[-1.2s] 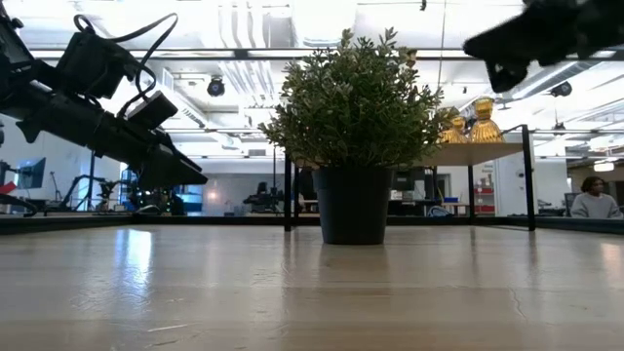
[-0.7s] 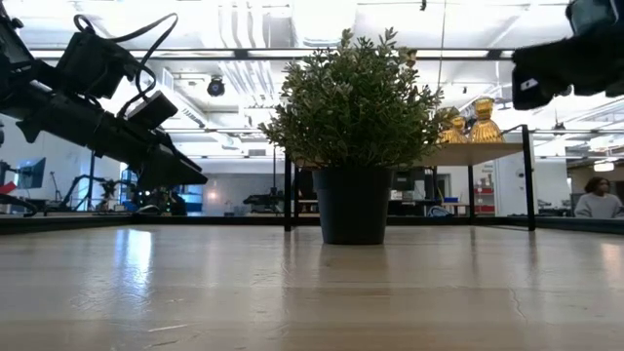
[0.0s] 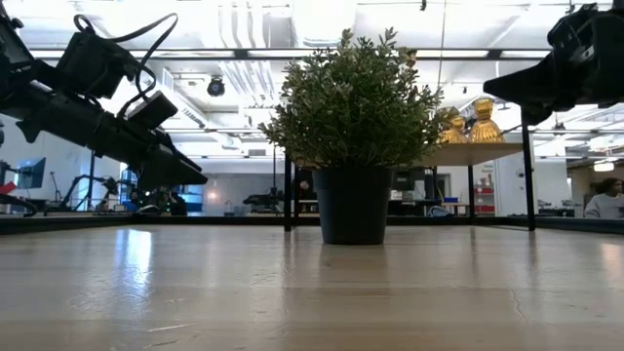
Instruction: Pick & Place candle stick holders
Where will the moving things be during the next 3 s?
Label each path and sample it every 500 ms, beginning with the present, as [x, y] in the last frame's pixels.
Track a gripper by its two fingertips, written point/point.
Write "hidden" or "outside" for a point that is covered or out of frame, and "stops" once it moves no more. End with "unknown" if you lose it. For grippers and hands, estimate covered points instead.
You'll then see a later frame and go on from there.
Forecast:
robot's left gripper: [203, 171]/[209, 179] [194, 159]/[200, 165] [186, 107]/[182, 98] [168, 109]/[157, 94] stops

